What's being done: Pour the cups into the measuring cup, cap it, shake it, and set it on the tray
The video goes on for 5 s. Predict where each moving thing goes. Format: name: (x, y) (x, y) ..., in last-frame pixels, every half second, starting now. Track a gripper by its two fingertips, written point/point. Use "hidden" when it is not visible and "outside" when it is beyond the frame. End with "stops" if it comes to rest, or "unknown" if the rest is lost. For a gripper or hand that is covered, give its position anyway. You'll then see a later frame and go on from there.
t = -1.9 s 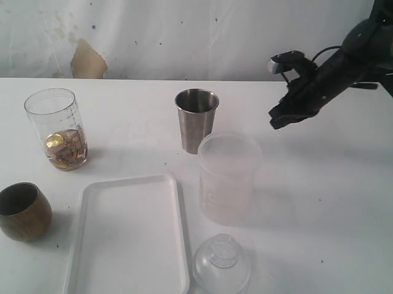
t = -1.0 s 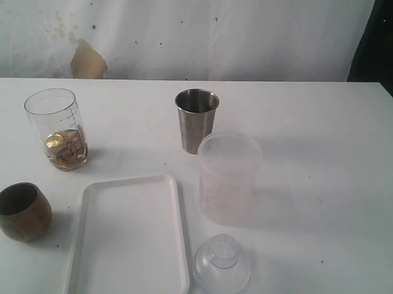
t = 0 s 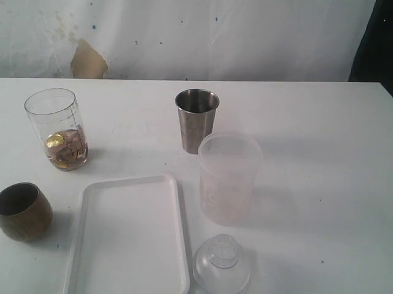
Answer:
robot's left gripper: outside outside outside outside (129, 195)/(129, 195) (180, 222)/(193, 250) (212, 229)/(236, 272) (212, 232)/(236, 275) (216, 235)/(235, 268) (217, 235)/(240, 274) (219, 241)/(237, 270)

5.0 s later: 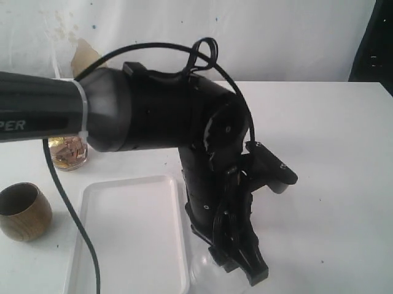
clear domed shaker lid: (220, 266) (170, 177) (59, 87) (52, 85) (45, 83) (47, 91) (48, 94) (54, 91) (57, 90) stops
clear measuring shaker cup: (58, 129) (58, 129) (58, 129) (58, 129) (58, 129) (58, 129) (58, 129) (65, 128) (67, 128) (66, 127) (65, 125)
robot's left gripper: (219, 241)/(237, 270) (165, 134)/(184, 161) (20, 61)/(47, 75) (24, 53)/(50, 61) (24, 59)/(50, 67) (31, 71)/(56, 78) (32, 75)/(57, 82) (41, 78)/(65, 79) (47, 78)/(71, 81) (45, 76)/(68, 80) (45, 76)/(69, 83)

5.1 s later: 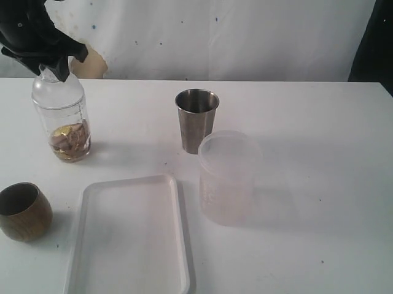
clear domed shaker lid: (58, 89) (50, 87) (48, 86) (32, 83) (25, 81) (25, 80) (25, 80) (25, 80) (26, 78) (29, 75) (33, 69)
clear measuring shaker cup: (64, 124) (55, 121) (53, 121) (41, 120) (36, 119) (36, 119) (36, 119) (36, 119) (37, 118) (39, 116) (44, 113)
robot's left gripper: (42, 75)/(66, 83) (35, 72)/(58, 81) (33, 70)/(57, 78) (1, 73)/(35, 82) outside/(39, 76) outside/(43, 58) outside/(31, 101) outside/(44, 129) (13, 109)/(57, 110) (28, 101)/(69, 102) (30, 88)/(69, 87)

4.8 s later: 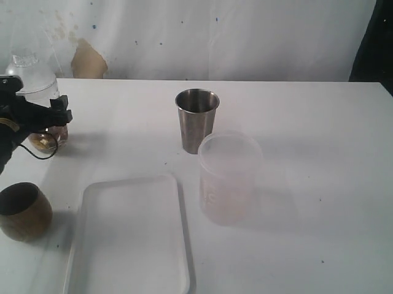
clear domed shaker lid: (31, 73) (37, 64) (44, 55) (63, 54) (100, 68) (139, 87) (178, 110) (187, 106) (196, 101) (196, 96) (193, 98)
clear measuring shaker cup: (41, 115) (49, 110) (57, 105) (70, 106) (88, 117) (105, 122) (120, 124) (125, 102) (130, 81) (129, 66) (129, 62)
robot's left gripper: (28, 98)/(67, 99) (44, 78)/(82, 79) (60, 82)/(96, 89) (97, 83)/(126, 103) (88, 87)/(120, 105) (118, 95)/(139, 134) (141, 93)/(148, 140) (156, 86)/(154, 136) (162, 64)/(152, 114) (165, 49)/(148, 98) (165, 48)/(146, 96)

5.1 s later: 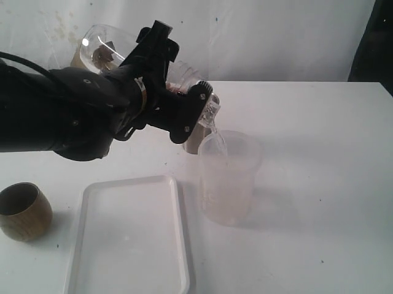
clear domed shaker lid: (193, 99) (191, 102) (190, 104) (190, 103) (193, 99) (198, 101) (202, 103) (206, 106) (212, 111) (218, 103) (217, 71)
clear measuring shaker cup: (129, 61) (130, 59) (130, 57) (131, 55) (134, 49) (139, 50) (146, 49) (153, 49) (162, 49) (159, 48) (144, 66)
robot's left gripper: (165, 49)/(145, 96) (167, 49)/(143, 95) (168, 50)/(142, 94) (169, 47)/(142, 91) (174, 43)/(146, 86) (179, 45)/(149, 87) (199, 44)/(164, 82) (197, 47)/(161, 83) (204, 49)/(166, 84) (199, 44)/(161, 81) (163, 37)/(167, 91)

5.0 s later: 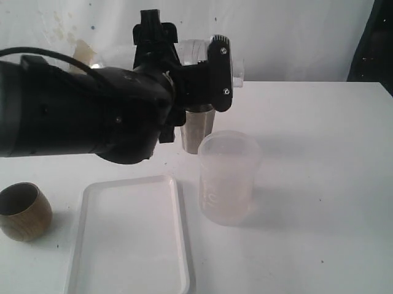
clear domed shaker lid: (217, 68) (187, 82) (150, 112) (115, 141) (120, 154) (122, 162) (120, 165) (114, 175) stops
clear measuring shaker cup: (142, 68) (136, 116) (127, 161) (118, 203) (122, 210) (124, 215) (122, 216) (119, 221) stops
robot's left gripper: (164, 40)/(169, 94) (142, 59)/(181, 97) (136, 101)/(171, 128) (126, 158)/(154, 200) (130, 169)/(159, 203) (128, 179)/(157, 211) (126, 181)/(156, 213) (114, 202)/(148, 239) (70, 223)/(96, 237) (28, 205)/(28, 205) outside

